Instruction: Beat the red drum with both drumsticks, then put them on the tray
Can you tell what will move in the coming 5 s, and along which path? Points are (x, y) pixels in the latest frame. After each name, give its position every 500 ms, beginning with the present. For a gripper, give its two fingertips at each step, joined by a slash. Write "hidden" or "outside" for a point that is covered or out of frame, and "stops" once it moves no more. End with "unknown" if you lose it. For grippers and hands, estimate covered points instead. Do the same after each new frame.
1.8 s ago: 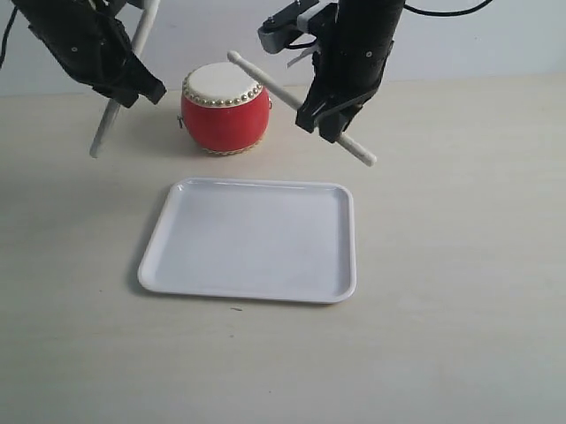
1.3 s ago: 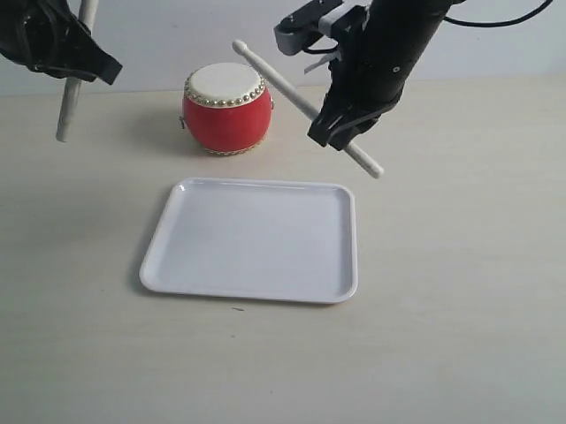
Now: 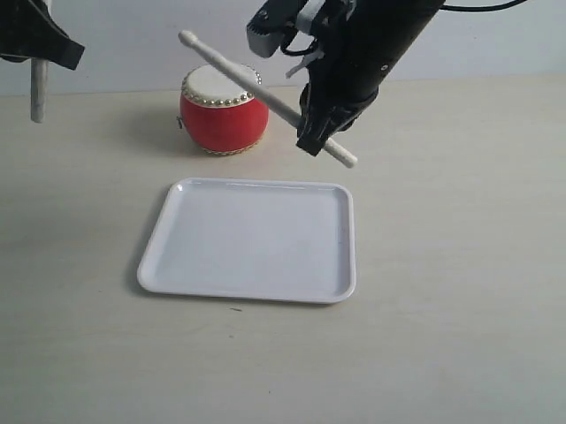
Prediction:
white wooden drumstick: (269, 100) (256, 181) (249, 198) (249, 195) (257, 200) (253, 199) (252, 199) (256, 201) (259, 201) (258, 209) (259, 206)
white wooden drumstick: (41, 30) (8, 40) (1, 40) (3, 37) (3, 37) (3, 37) (3, 38) (3, 40) (9, 35) (69, 32) (70, 24)
robot's left gripper: (55, 43)/(71, 51) (10, 51)/(27, 58) (12, 47)/(30, 53) (14, 44)/(32, 50) (14, 44)/(32, 50) (14, 43)/(32, 49) (14, 43)/(32, 49) (17, 48)/(34, 54) (23, 44)/(40, 49) (101, 43)/(114, 47) (92, 16)/(98, 13)
robot's right gripper: (305, 138)/(311, 127) (280, 200)/(283, 188) (286, 216)/(288, 204) (290, 209)/(291, 197) (293, 214)/(294, 202) (288, 216)/(289, 204) (287, 216)/(289, 204) (295, 218)/(296, 206) (292, 223)/(298, 195) (237, 176)/(255, 155) (171, 135)/(189, 120)

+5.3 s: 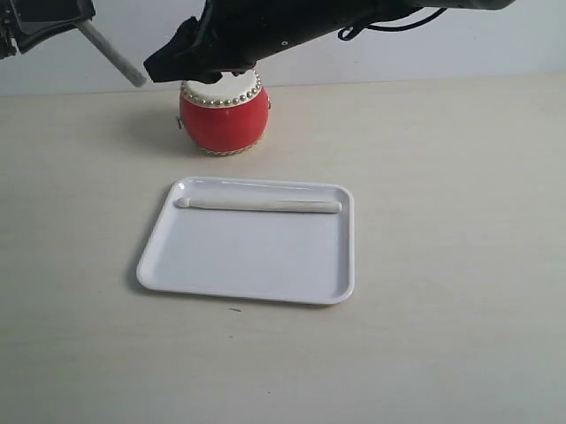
white wooden drumstick: (76, 18) (79, 16) (79, 17) (78, 20) (78, 23) (98, 30) (193, 54) (219, 147) (242, 227) (253, 249) (252, 256)
robot's left gripper: (95, 8)/(99, 2) (96, 4)/outside (97, 5)/outside (100, 13)/(103, 7) (108, 16)/(111, 11) (116, 20)/(128, 0) (69, 15)/outside stops
robot's right gripper: (145, 77)/(166, 63) (91, 91)/(127, 55) (91, 74)/(120, 47) (87, 77)/(116, 51) (97, 70)/(107, 61) (93, 71)/(104, 64) (212, 100)/(223, 94) (281, 198)/(287, 188) (294, 245)/(297, 235) (302, 264)/(305, 253) (307, 283)/(310, 273)

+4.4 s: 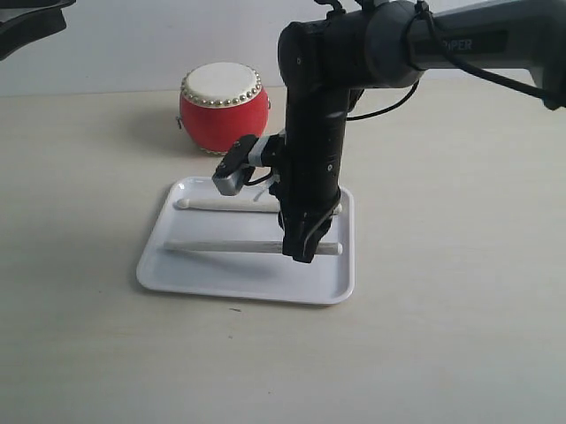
white wooden drumstick: (254, 247) (252, 255) (250, 262) (249, 269) stops
robot's left gripper: (68, 14)/outside (68, 14)/outside (68, 13)/outside (71, 11)/outside (70, 20)/(70, 20) (37, 35)/(37, 35) (49, 18)/(50, 18) (102, 55)/(102, 55) (63, 42)/(63, 42) (62, 42)/(63, 42) (50, 26)/(51, 26)
robot's right gripper: (302, 264)/(305, 253) (307, 283)/(309, 273) (301, 281)/(309, 255) (280, 187)/(289, 167) (253, 83)/(253, 83) (268, 15)/(268, 15) (353, 9)/(354, 8) (354, 4)/(354, 3) outside stops

